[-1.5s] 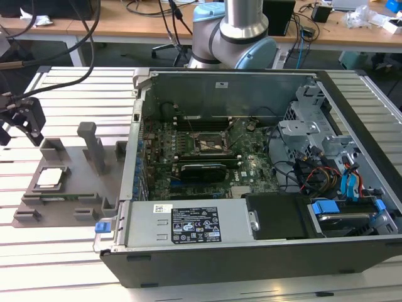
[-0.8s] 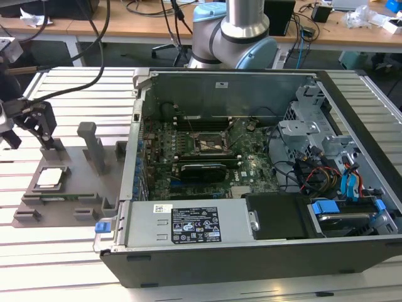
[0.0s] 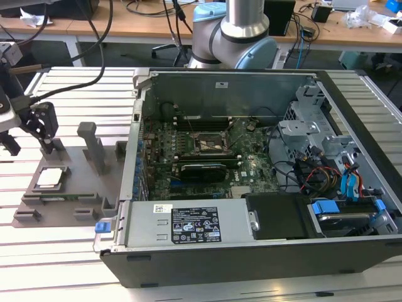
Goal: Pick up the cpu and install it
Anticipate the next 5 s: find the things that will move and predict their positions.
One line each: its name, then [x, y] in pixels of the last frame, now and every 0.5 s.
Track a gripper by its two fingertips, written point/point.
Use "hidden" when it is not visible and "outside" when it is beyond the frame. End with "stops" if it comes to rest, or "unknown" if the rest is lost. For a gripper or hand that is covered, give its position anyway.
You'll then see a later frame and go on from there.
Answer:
gripper: [54, 152]/[23, 154] [54, 153]/[24, 155] [55, 154]/[25, 156] [55, 155]/[26, 157] [56, 156]/[26, 158] [56, 157]/[27, 159] [57, 158]/[27, 160] [57, 159]/[28, 161] stops

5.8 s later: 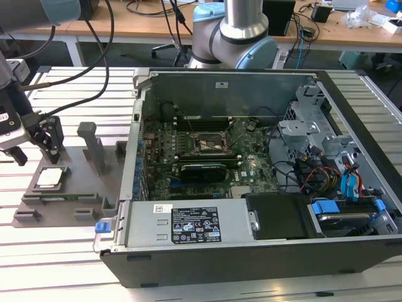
gripper: [59, 162]/[30, 164] [59, 162]/[31, 164] [60, 163]/[31, 165] [60, 163]/[31, 165] [60, 164]/[32, 166] [61, 165]/[33, 167] [61, 166]/[33, 168] [62, 167]/[34, 168] stops

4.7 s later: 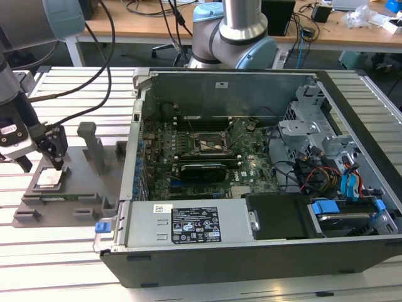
gripper: [63, 168]/[35, 170] [63, 169]/[36, 171] [64, 169]/[36, 171] [64, 170]/[36, 172] [64, 171]/[37, 172] [65, 171]/[37, 173] [65, 172]/[38, 174] [65, 172]/[38, 174] [66, 173]/[38, 175] [67, 175]/[40, 178] [68, 177]/[41, 180]

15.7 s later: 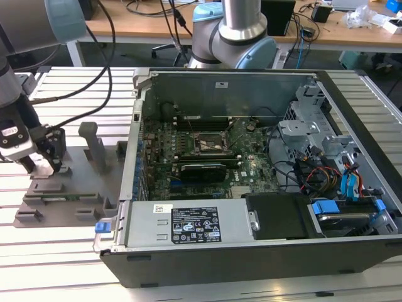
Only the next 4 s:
silver square CPU: [44, 169] [42, 166] [40, 163] [38, 161] [35, 158] [33, 155] [31, 153] [29, 151] [28, 149]
gripper: [60, 169]/[38, 170] [58, 166]/[36, 167] [57, 164]/[34, 165] [55, 161]/[32, 162] [54, 159]/[31, 160] [52, 156]/[29, 157] [51, 154]/[27, 155] [50, 152]/[26, 153] [49, 150]/[24, 152]

